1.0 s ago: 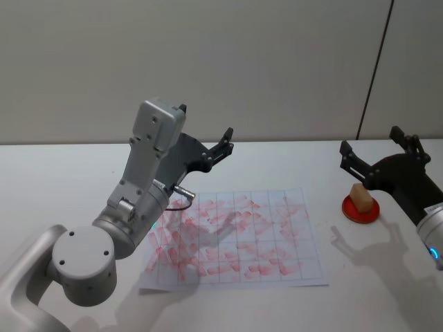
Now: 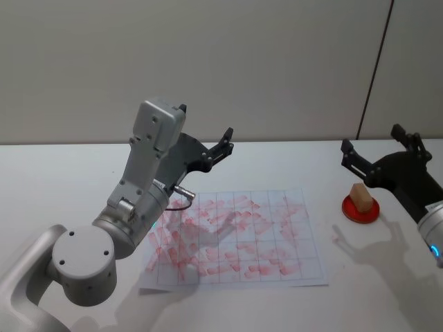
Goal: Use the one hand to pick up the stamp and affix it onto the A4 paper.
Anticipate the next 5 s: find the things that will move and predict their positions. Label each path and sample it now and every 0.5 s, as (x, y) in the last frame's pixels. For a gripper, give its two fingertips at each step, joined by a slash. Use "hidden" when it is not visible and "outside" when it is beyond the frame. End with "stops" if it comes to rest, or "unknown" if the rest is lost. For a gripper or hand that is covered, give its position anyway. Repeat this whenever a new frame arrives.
wooden stamp: (361, 198) (361, 198) (361, 198) (361, 198) (361, 198) (362, 198) (363, 197) (364, 196) (351, 191) (317, 180) (287, 177)
round red ink pad: (361, 208) (361, 208) (361, 208) (361, 208) (361, 208) (361, 208) (361, 207) (362, 206) (357, 203) (345, 197) (336, 192)
robot's right gripper: (342, 146)/(389, 131) (352, 146)/(397, 136) (347, 165)/(390, 157) (342, 187)/(385, 179) (346, 199)/(384, 193) (353, 199)/(373, 197) (360, 199)/(369, 198) (361, 203)/(370, 202) (356, 179)/(365, 177) (320, 159)/(330, 156) (281, 184)/(290, 181)

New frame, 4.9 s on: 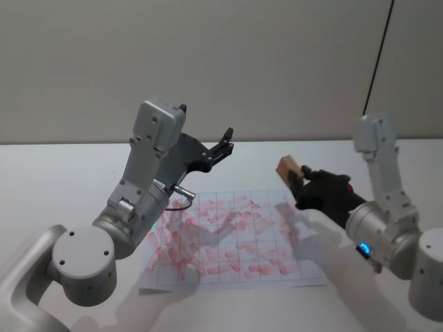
wooden stamp: (290, 171) (275, 201) (265, 222) (263, 222) (264, 190) (276, 155) (312, 137) (340, 146) (349, 161) (354, 174) (345, 180)
gridded A4 paper with red marks: (232, 238) (232, 238) (230, 239) (227, 241) (224, 236) stops
robot's right gripper: (286, 178)/(295, 175) (270, 207)/(278, 203) (262, 232)/(269, 228) (259, 249)/(267, 245) (255, 222)/(263, 218) (268, 166)/(277, 162) (308, 153)/(317, 151) (333, 159)/(342, 158) (341, 176)/(350, 175) (347, 187)/(356, 187) (333, 193)/(352, 191)

